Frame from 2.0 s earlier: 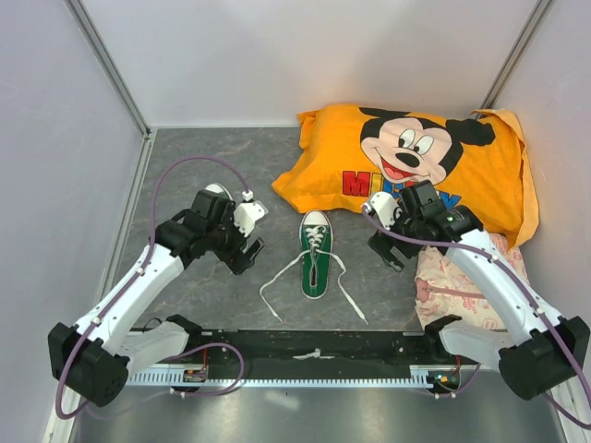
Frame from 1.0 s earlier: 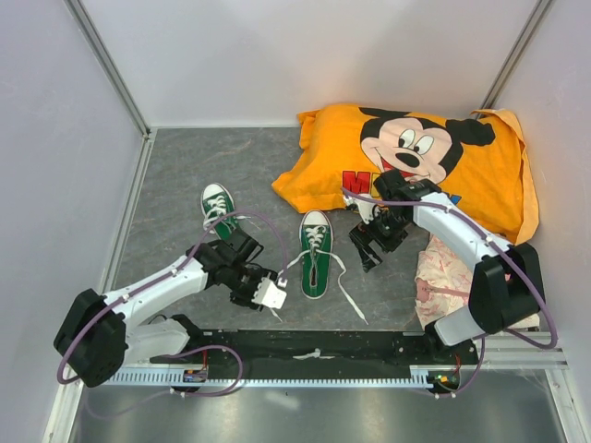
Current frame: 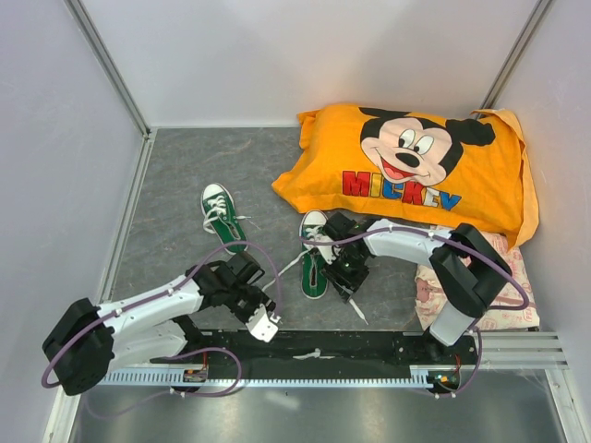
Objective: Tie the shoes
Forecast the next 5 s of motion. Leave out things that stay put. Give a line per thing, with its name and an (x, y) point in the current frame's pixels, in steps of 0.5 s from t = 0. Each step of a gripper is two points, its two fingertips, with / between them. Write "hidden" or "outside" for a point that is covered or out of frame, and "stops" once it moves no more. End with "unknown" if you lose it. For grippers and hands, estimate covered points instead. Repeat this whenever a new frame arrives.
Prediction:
white shoelace: (315, 269) (314, 261) (306, 256) (294, 260) (298, 257) (299, 249) (295, 240) stops
robot's left gripper: (270, 307)/(262, 318) (278, 305)/(270, 316) (273, 307)/(273, 307) (270, 309)/(270, 309) (283, 308)/(283, 308) (304, 243)/(304, 243) (290, 190)/(290, 190) (280, 194)/(280, 194) (280, 198)/(280, 198) (274, 198)/(280, 198) (244, 214)/(252, 226)
robot's right gripper: (345, 300)/(351, 292) (353, 272)/(353, 272) (330, 237)/(330, 237) (268, 251)/(268, 251) (257, 254)/(269, 247) (317, 204)/(327, 198) (331, 225)/(339, 216) (315, 255)/(316, 239) (316, 256)/(315, 249) (311, 248)/(311, 248) (313, 238)/(313, 238)

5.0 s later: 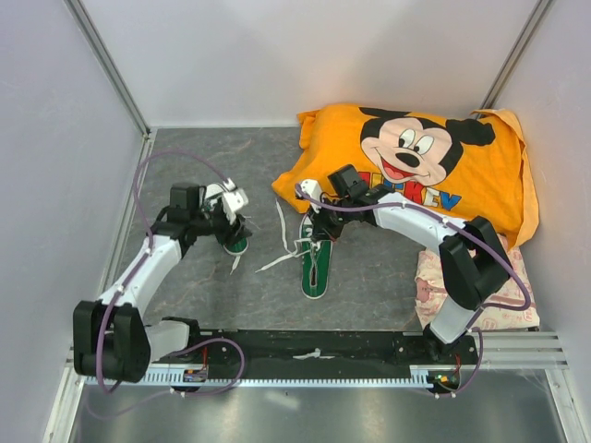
white shoelace: (294, 243) (294, 243) (295, 242) (296, 242) (297, 240) (301, 237) stops
robot's left gripper: (246, 221)/(252, 233) (270, 263)/(269, 277) (274, 257)/(273, 269) (272, 262)/(272, 266) (285, 259)/(285, 259) (305, 245)/(305, 245) (307, 239)/(307, 239) stops
robot's right gripper: (313, 239)/(313, 239) (311, 240)/(311, 240) (312, 239)/(312, 239) (313, 239)/(313, 239) (312, 239)/(312, 239) (312, 235)/(312, 235) (313, 238)/(313, 238) (313, 239)/(316, 238) (321, 225)/(323, 225) (316, 234)/(319, 233) (312, 239)/(315, 238)

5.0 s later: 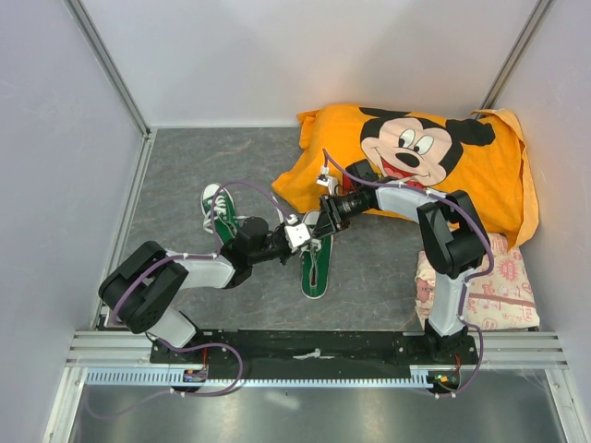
white shoelace: (304, 234) (304, 234) (303, 235) (304, 236) (305, 237) (307, 237) (308, 238) (310, 241) (316, 243) (321, 246) (327, 241)
robot's left gripper: (310, 241)/(310, 241) (310, 242)/(310, 242) (310, 242)/(310, 242) (291, 230)/(295, 252) (278, 212)/(277, 235) (287, 209)/(282, 228) (287, 224)/(286, 226) (263, 249)/(263, 249) (253, 280)/(253, 280) (328, 272)/(328, 272) (358, 237)/(360, 250)
robot's right gripper: (312, 238)/(316, 238) (311, 240)/(314, 240) (310, 239)/(310, 239) (316, 232)/(316, 232) (322, 231)/(322, 231) (320, 232)/(320, 232) (321, 231)/(321, 231) (332, 229)/(332, 229) (342, 213)/(342, 213) (321, 214)/(321, 214) (318, 212)/(318, 212)

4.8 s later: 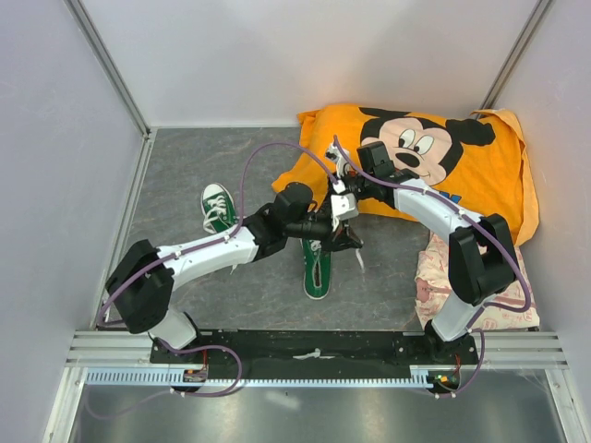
white shoelace: (330, 240) (323, 244) (319, 246) stops
robot's left gripper: (363, 246)/(363, 246) (285, 216)/(296, 236) (290, 219)/(299, 234) (302, 223)/(302, 223) (295, 222)/(295, 222) (295, 226)/(295, 226) (293, 226)/(293, 226) (288, 222)/(288, 222) (279, 217)/(279, 217) (261, 215)/(261, 215) (264, 213)/(264, 213)
robot's right gripper: (319, 212)/(319, 212) (311, 217)/(311, 217) (301, 222)/(301, 222) (300, 216)/(302, 214) (346, 269)/(350, 244) (341, 282)/(342, 258) (331, 276)/(331, 276) (351, 261)/(351, 261) (368, 265)/(368, 265) (370, 273)/(370, 273) (366, 277)/(366, 277)

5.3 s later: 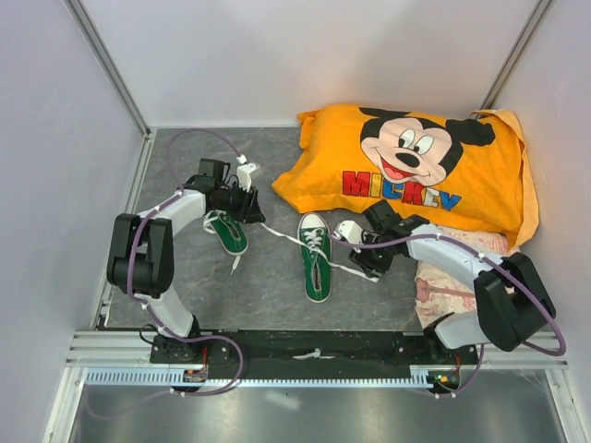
robot's left gripper: (260, 217)/(264, 219) (247, 209)/(257, 215) (247, 214)/(256, 220) (255, 214)/(262, 221) (265, 227)/(272, 235) (258, 257)/(258, 257) (249, 251)/(257, 264) (262, 226)/(271, 252) (276, 253)/(278, 264) (289, 246)/(290, 255) (290, 254)/(290, 261)
robot's right gripper: (368, 275)/(371, 267) (366, 274)/(370, 263) (364, 272)/(367, 266) (371, 265)/(377, 256) (368, 263)/(375, 255) (376, 260)/(376, 260) (377, 239)/(392, 227) (360, 193)/(384, 171) (356, 233)/(372, 213) (362, 258)/(378, 239) (363, 258)/(379, 240)

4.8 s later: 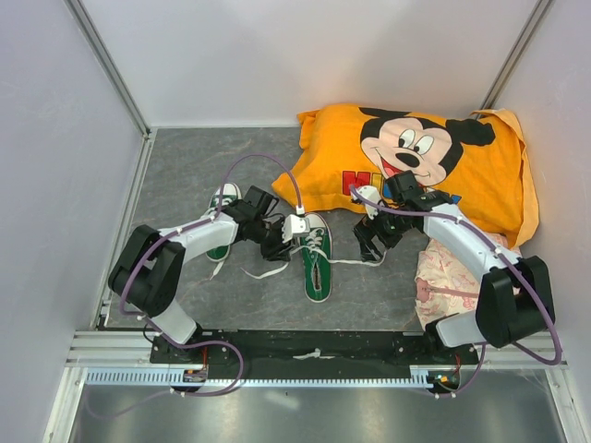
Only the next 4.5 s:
white shoelace: (316, 255) (316, 255) (317, 253) (322, 250) (326, 247) (324, 245) (314, 234) (310, 234) (310, 238) (310, 240)
robot's left gripper: (290, 251)/(290, 260) (290, 256)/(290, 263) (293, 253)/(293, 253) (303, 236)/(303, 236) stops
robot's right gripper: (363, 258)/(379, 240) (363, 259)/(379, 241) (367, 260)/(382, 242) (367, 264)/(381, 247) (370, 264)/(380, 248) (383, 260)/(383, 260) (337, 184)/(337, 184) (285, 213)/(294, 202) (309, 221)/(314, 211) (305, 234)/(308, 228)

